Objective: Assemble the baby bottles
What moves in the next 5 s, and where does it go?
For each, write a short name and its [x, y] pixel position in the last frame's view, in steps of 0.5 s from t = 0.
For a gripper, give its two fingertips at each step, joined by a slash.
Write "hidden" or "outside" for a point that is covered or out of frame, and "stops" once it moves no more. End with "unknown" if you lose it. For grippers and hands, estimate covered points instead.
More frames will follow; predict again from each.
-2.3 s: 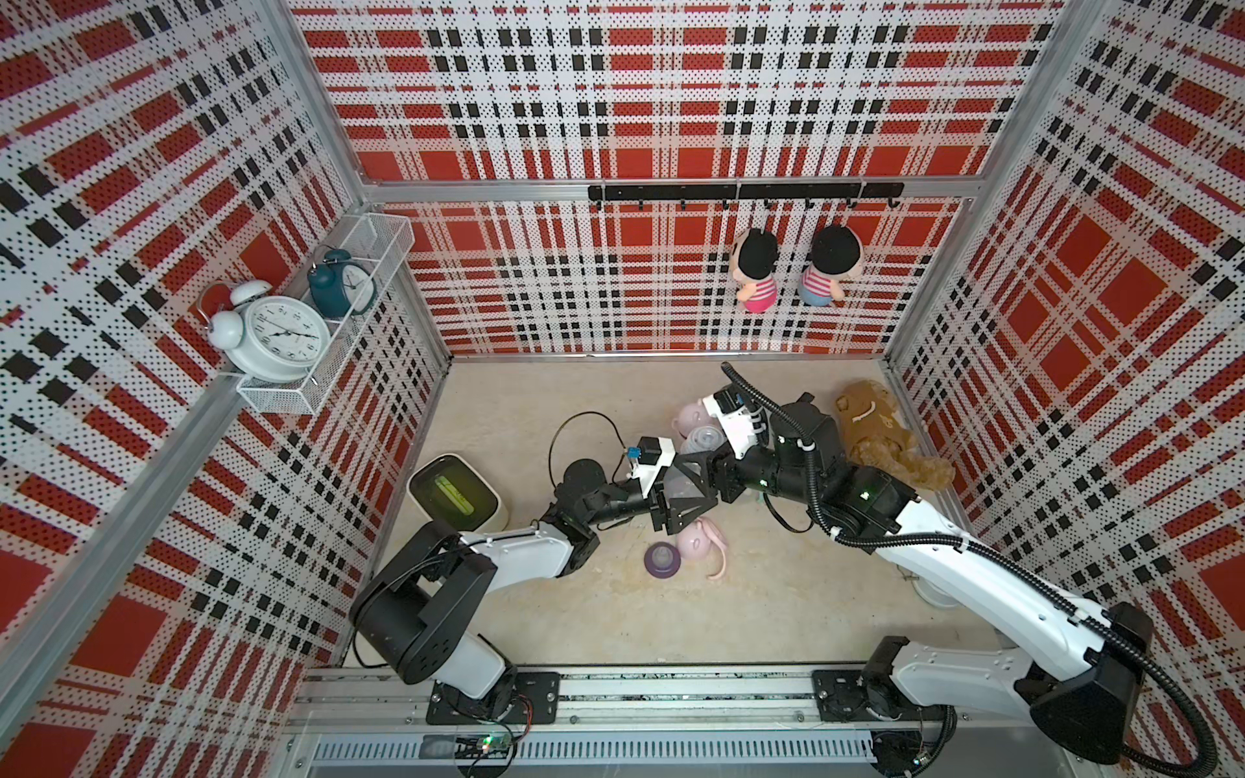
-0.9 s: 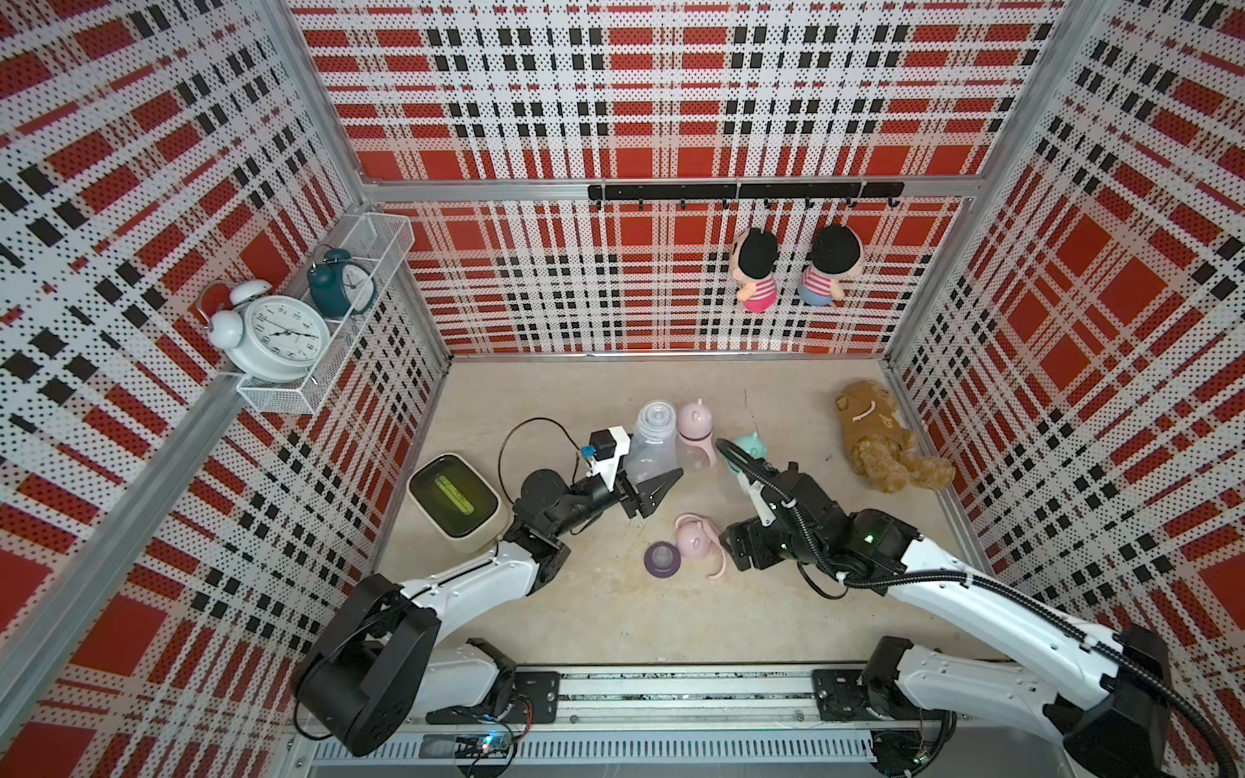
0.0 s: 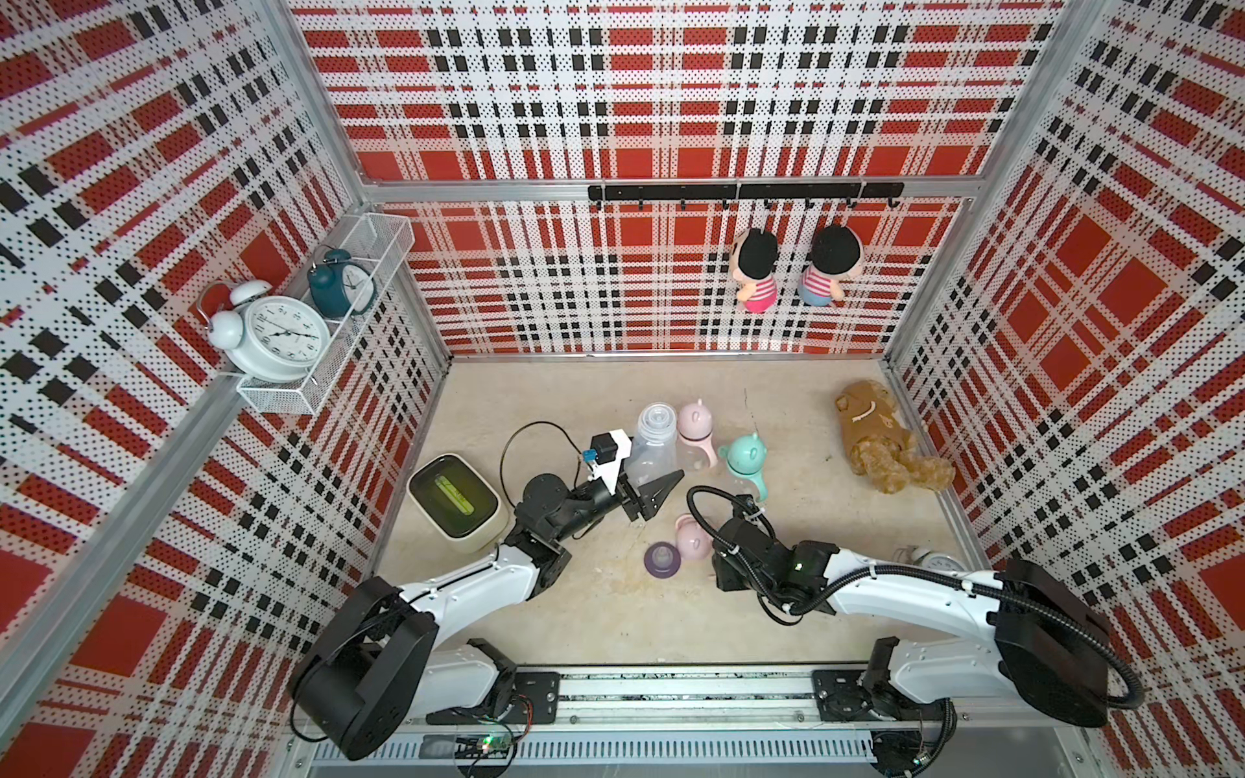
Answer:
pink handle ring: [700, 539] [700, 539] [700, 539] [700, 537] hidden hidden hidden [693, 383] [685, 390] [677, 400] [671, 411]
robot's left gripper: [657, 439]/[682, 472] [657, 438]/[682, 472] [656, 440]/[681, 473] [655, 438]/[681, 472] [654, 438]/[680, 471] [655, 440]/[680, 472] [659, 443]/[684, 474] [676, 430]/[703, 460] stops
robot's right gripper: [714, 560]/[740, 559] [721, 563]/[736, 563] [729, 562]/[737, 562] [732, 557]/[737, 557] [739, 553]/[745, 553] [753, 506]/[760, 506] [785, 416]/[793, 415] [747, 391]/[755, 389] [726, 397]/[733, 395] [716, 404]/[723, 401] [714, 418]/[720, 414]

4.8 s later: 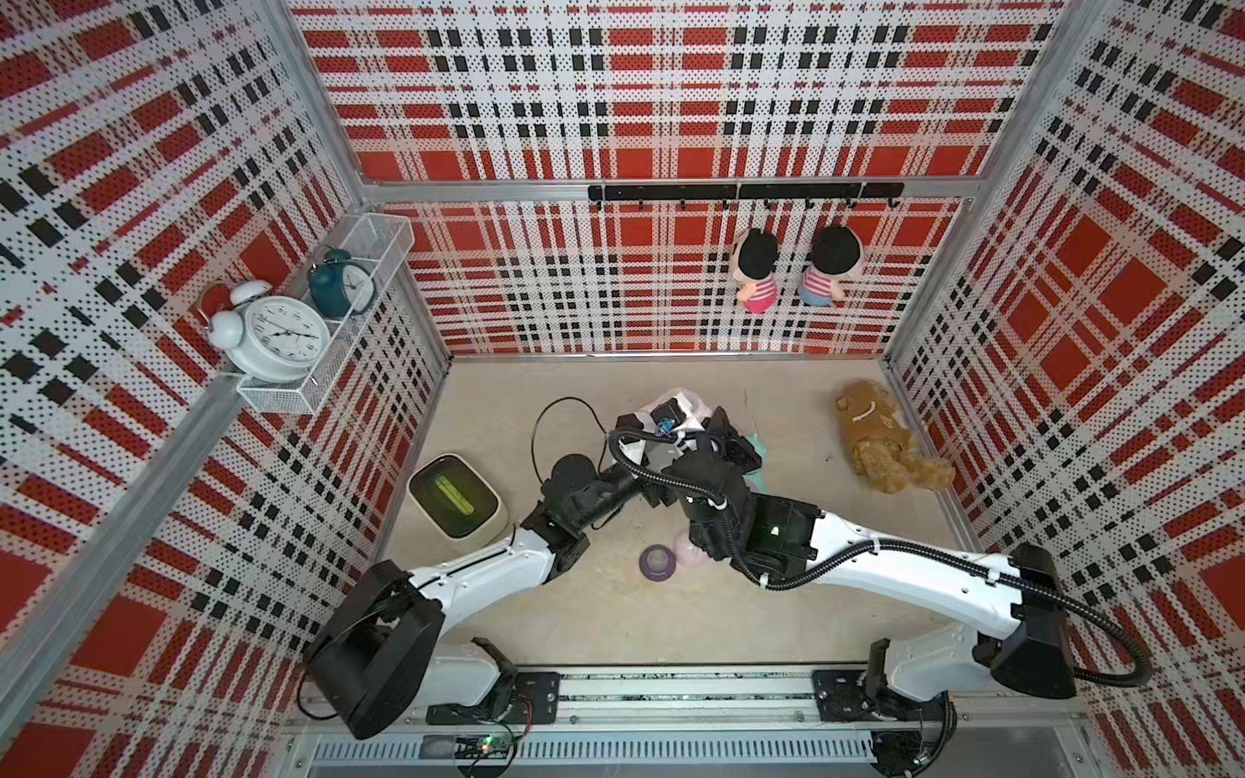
clear baby bottle body: [663, 445] [656, 446] [641, 450] [620, 450] [588, 434] [582, 426] [582, 424] [583, 423] [583, 422] [586, 422] [609, 447]
pink handle ring: [673, 408] [666, 417] [648, 430] [623, 434] [589, 418] [582, 410] [584, 408] [585, 408] [585, 407] [589, 407] [612, 430]
purple nipple collar: [657, 562] [657, 562] [657, 562] [657, 562] [657, 562] hidden hidden hidden hidden [677, 562] [683, 524]
robot's left gripper: [674, 428]/[702, 458] [669, 432]/[697, 461] [646, 434]/[673, 464] [624, 439]/[654, 471] [592, 428]/[627, 449] [585, 423]/[621, 441] [586, 423]/[621, 441] [586, 423]/[622, 441] [587, 424]/[622, 441] [588, 418]/[622, 433] [613, 442]/[642, 463]
robot's right gripper: [714, 414]/[720, 411] [693, 442]/[731, 418] [709, 473]/[763, 441] [698, 558]/[737, 520] [666, 580]/[694, 542] [640, 574]/[661, 533] [646, 579]/[664, 542] [646, 577]/[662, 544] [651, 582]/[667, 550] [663, 591]/[682, 560] [668, 540]/[692, 510]

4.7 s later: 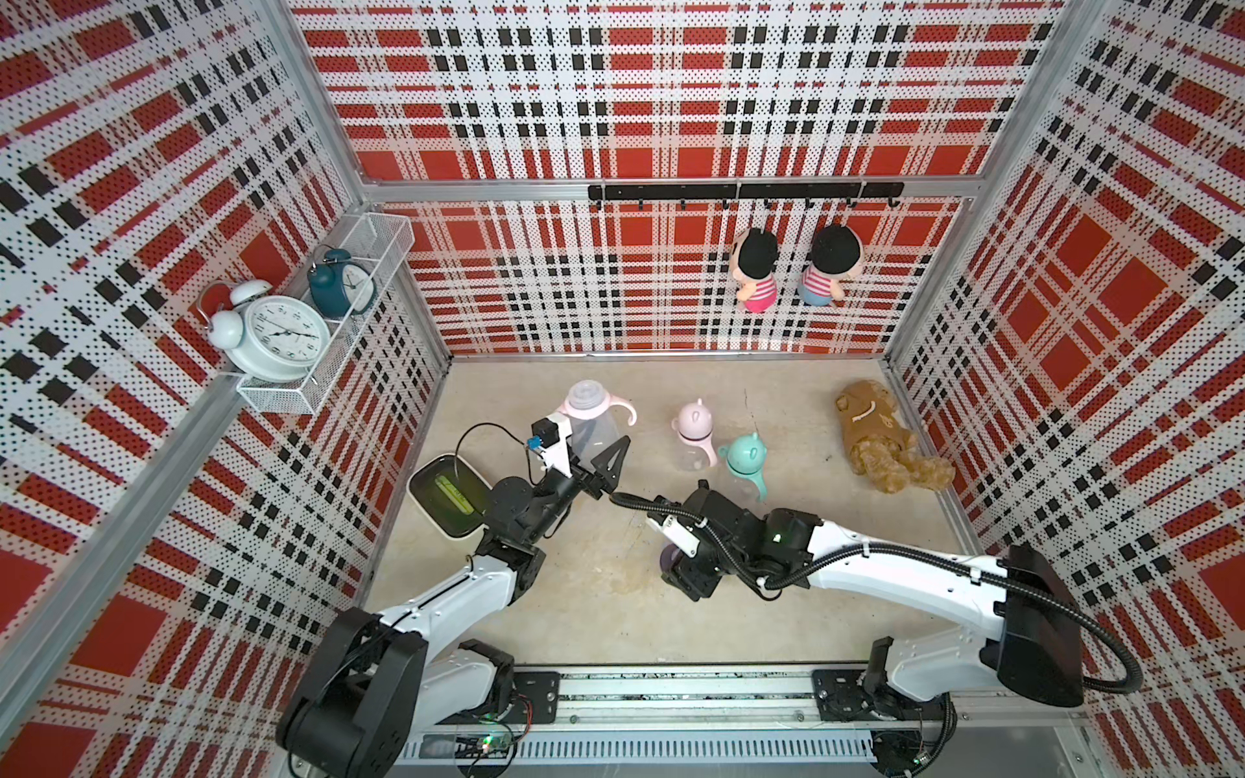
clear baby bottle body: [588, 422] [620, 463] [635, 498] [650, 516] [656, 523] stops
pink handle ring: [591, 407] [622, 445] [639, 478] [652, 497] [660, 506] stops
purple nipple collar: [677, 562] [686, 507] [688, 488] [677, 489] stops
robot's left gripper: [595, 422]/[627, 439] [628, 459]/[657, 484] [642, 488]/[668, 517] [651, 503]/[677, 534] stops
robot's right gripper: [666, 577]/[687, 546] [672, 518]/[698, 488] [675, 501]/[703, 471] [664, 504]/[691, 474] [655, 504]/[681, 475] [656, 505]/[681, 478] stops

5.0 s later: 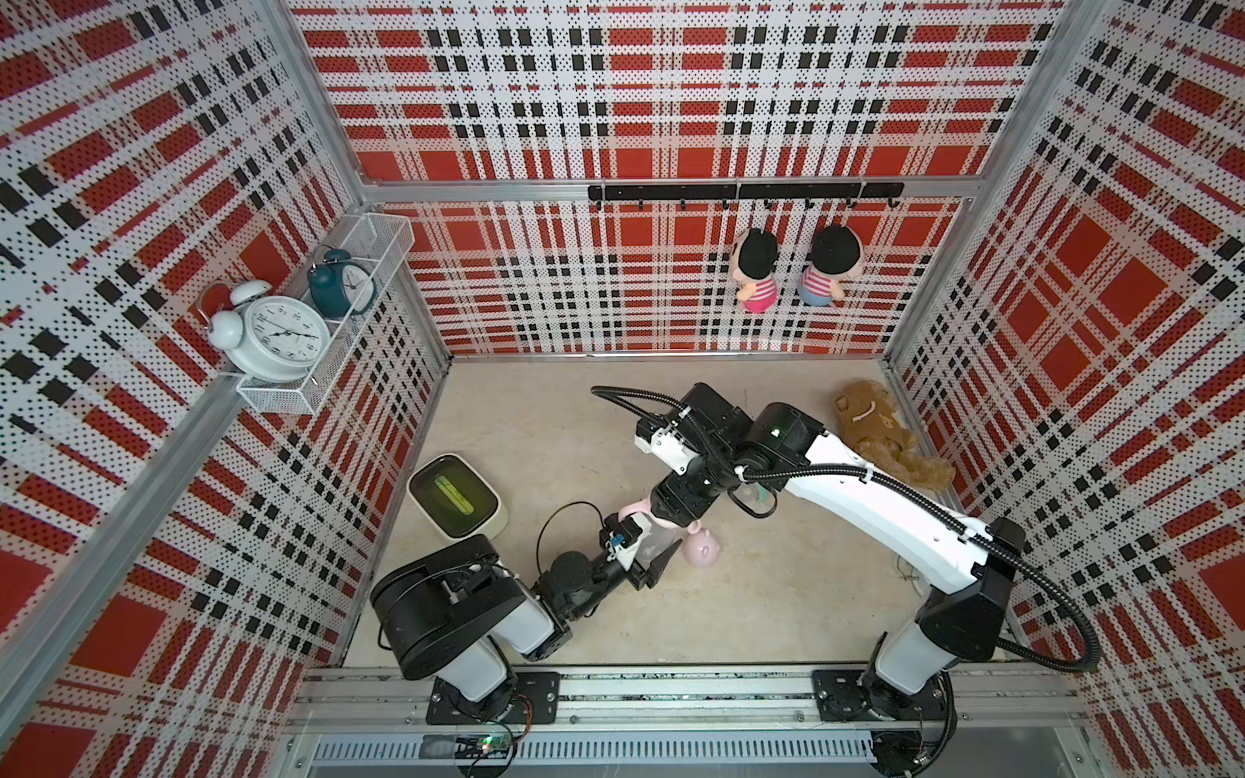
clear baby bottle body: [659, 529] [657, 525] [656, 515] [658, 515] [661, 515] [669, 512] [671, 513] [670, 513] [668, 512] [661, 506] [650, 496]
pink handle ring: [661, 512] [659, 508] [657, 496] [661, 496] [665, 495] [671, 492] [675, 492] [673, 491] [670, 490] [663, 484] [652, 475]
purple nipple collar: [673, 496] [669, 490] [665, 478] [666, 480] [669, 480] [679, 478] [683, 478] [680, 478] [678, 477] [670, 470] [658, 459]
robot's left gripper: [649, 508]/[679, 540] [646, 505]/[677, 534] [644, 493]/[678, 519] [643, 490]/[678, 516] [653, 490]/[685, 520] [669, 490]/[695, 527] [672, 493]/[696, 531] [671, 491]/[695, 529] [670, 490]/[694, 528] [667, 488]/[692, 525] [651, 478]/[682, 507]
robot's right gripper: [655, 513]/[680, 486] [651, 504]/[680, 482] [648, 484]/[683, 469] [642, 483]/[684, 465] [657, 466]/[702, 438] [672, 492]/[705, 451] [662, 501]/[687, 457] [661, 495]/[683, 455] [659, 491]/[679, 455] [657, 489]/[676, 456] [640, 472]/[666, 446]

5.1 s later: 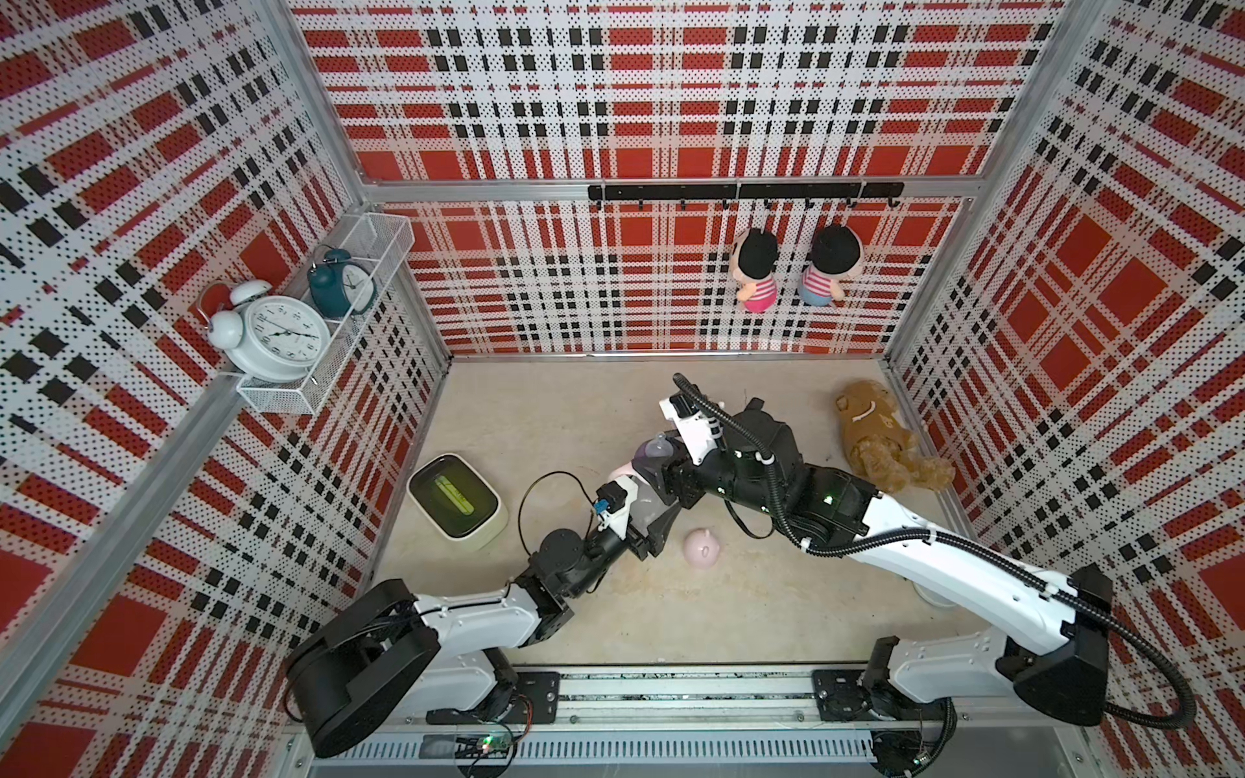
robot's left gripper: [645, 474]/[679, 501] [630, 470]/[667, 490] [634, 463]/[668, 490] [659, 482]/[683, 518] [660, 483]/[684, 520] [660, 483]/[684, 520] [652, 476]/[681, 507] [634, 467]/[672, 487] [623, 453]/[660, 472] [658, 472]/[683, 507] [672, 488]/[691, 526]
robot's right gripper: [633, 466]/[662, 441] [614, 450]/[658, 438] [640, 463]/[678, 432] [644, 493]/[668, 451] [641, 490]/[664, 451] [641, 484]/[661, 450] [634, 473]/[660, 444] [623, 447]/[663, 436] [623, 456]/[668, 435] [659, 473]/[686, 438] [655, 488]/[676, 452]

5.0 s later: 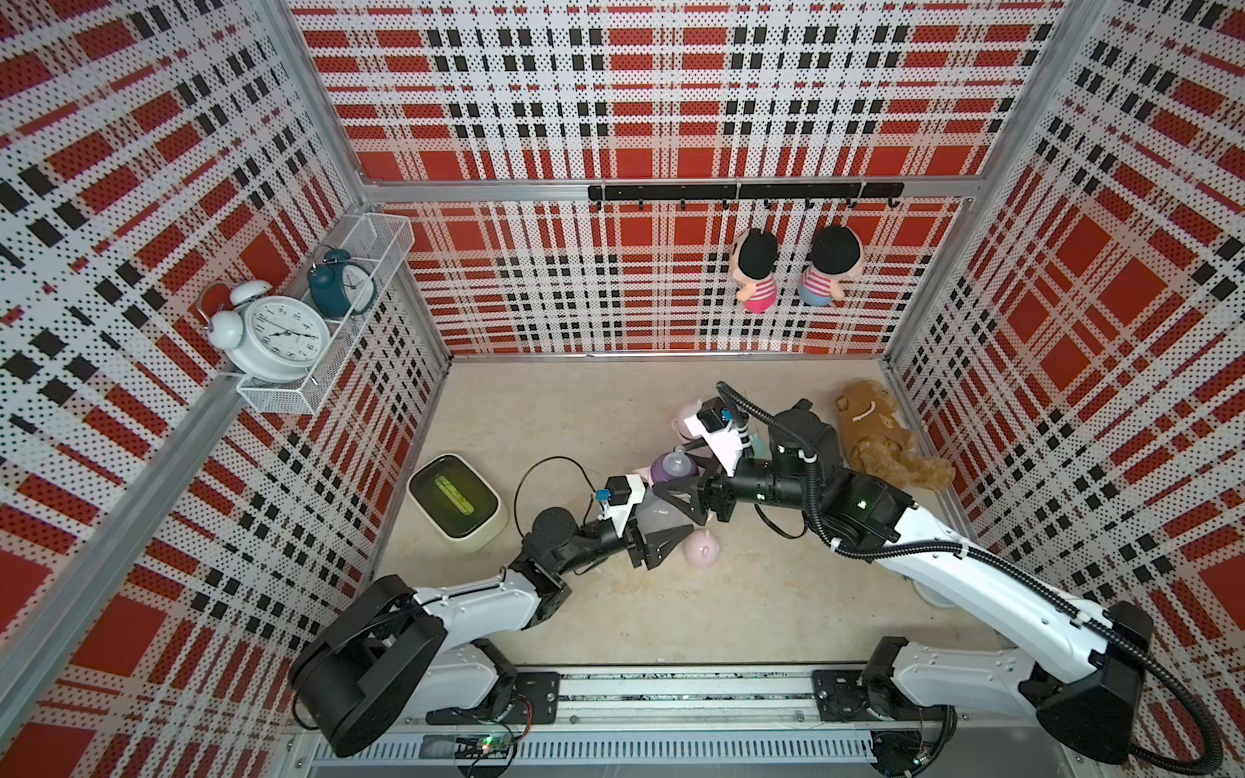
clear baby bottle body: [665, 506] [665, 506] [665, 506] [660, 498] [652, 484] [648, 476] [644, 475] [648, 478] [650, 477] [666, 472] [672, 479]
pink handle ring: [671, 482] [671, 482] [671, 480] [665, 471] [656, 458] [652, 452] [648, 451] [651, 453] [652, 451] [670, 451] [675, 461]
purple nipple collar: [675, 471] [675, 468] [675, 467] [669, 458] [659, 443] [654, 436] [649, 436] [653, 439] [654, 438] [670, 441] [674, 454]
robot's left gripper: [672, 488]/[691, 526] [673, 488]/[691, 526] [673, 487]/[692, 525] [668, 482]/[690, 518] [644, 466]/[680, 489] [633, 457]/[671, 476] [636, 461]/[672, 484] [639, 464]/[675, 488] [634, 462]/[677, 489] [625, 466]/[670, 493] [591, 461]/[637, 482]
robot's right gripper: [655, 488]/[676, 452] [655, 486]/[673, 455] [654, 483]/[673, 452] [650, 476]/[670, 448] [633, 451]/[668, 437] [623, 446]/[672, 429] [643, 443]/[687, 417] [629, 450]/[664, 431] [631, 448]/[662, 431] [651, 453]/[684, 434] [666, 467]/[697, 447]

